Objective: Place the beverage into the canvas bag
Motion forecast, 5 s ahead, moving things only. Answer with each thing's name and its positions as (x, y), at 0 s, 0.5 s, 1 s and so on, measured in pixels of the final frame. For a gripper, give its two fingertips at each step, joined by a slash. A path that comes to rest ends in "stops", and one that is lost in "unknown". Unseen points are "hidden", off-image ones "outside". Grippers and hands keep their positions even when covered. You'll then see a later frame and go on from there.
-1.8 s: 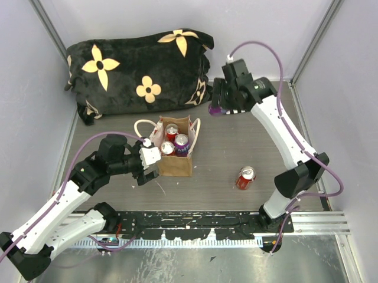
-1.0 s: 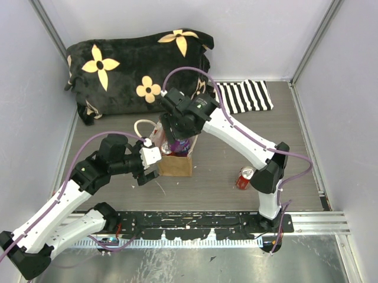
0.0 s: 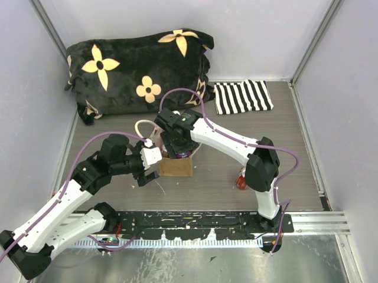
red cola can: (245, 178) (245, 178) (245, 178) (245, 178) (245, 178) (245, 178) (244, 171) (235, 120) (215, 105) (184, 115) (176, 132)
robot's left gripper: (153, 154)/(159, 175) (153, 154)/(159, 175) (153, 154)/(159, 175) (160, 143)/(166, 165) (169, 144)/(173, 167) (166, 144)/(171, 167) (165, 145)/(170, 168) (164, 145)/(169, 167) (168, 149)/(170, 171) (165, 160)/(166, 182) (163, 162)/(165, 184)
robot's right gripper: (176, 156)/(191, 150) (173, 157)/(193, 148) (169, 150)/(189, 141) (180, 121)/(203, 117) (230, 152)/(254, 153) (235, 170)/(258, 172) (240, 178)/(256, 180) (229, 119)/(247, 121) (210, 105)/(227, 106) (180, 116)/(196, 114) (167, 136)/(182, 131)

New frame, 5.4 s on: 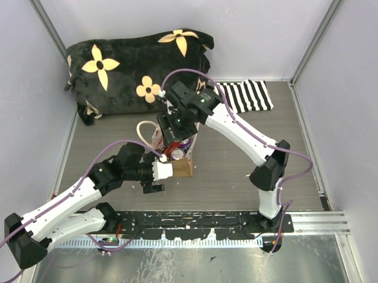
red cola can: (172, 145) (170, 148) (169, 150) (169, 152) (168, 153) (167, 155) (167, 156) (167, 156) (168, 157) stops
robot's left gripper: (162, 163)/(164, 186) (161, 164)/(163, 186) (156, 160)/(160, 184) (124, 146)/(140, 165) (119, 150)/(139, 161) (121, 148)/(141, 159) (122, 149)/(142, 159) (124, 149)/(144, 160) stops
robot's right gripper: (166, 146)/(180, 140) (161, 150)/(175, 144) (163, 154)/(177, 147) (162, 155)/(176, 149) (161, 157)/(175, 149) (161, 161)/(175, 152) (161, 161)/(174, 152) (161, 161)/(174, 151) (162, 158)/(179, 145) (159, 155)/(177, 143) (164, 155)/(181, 143)

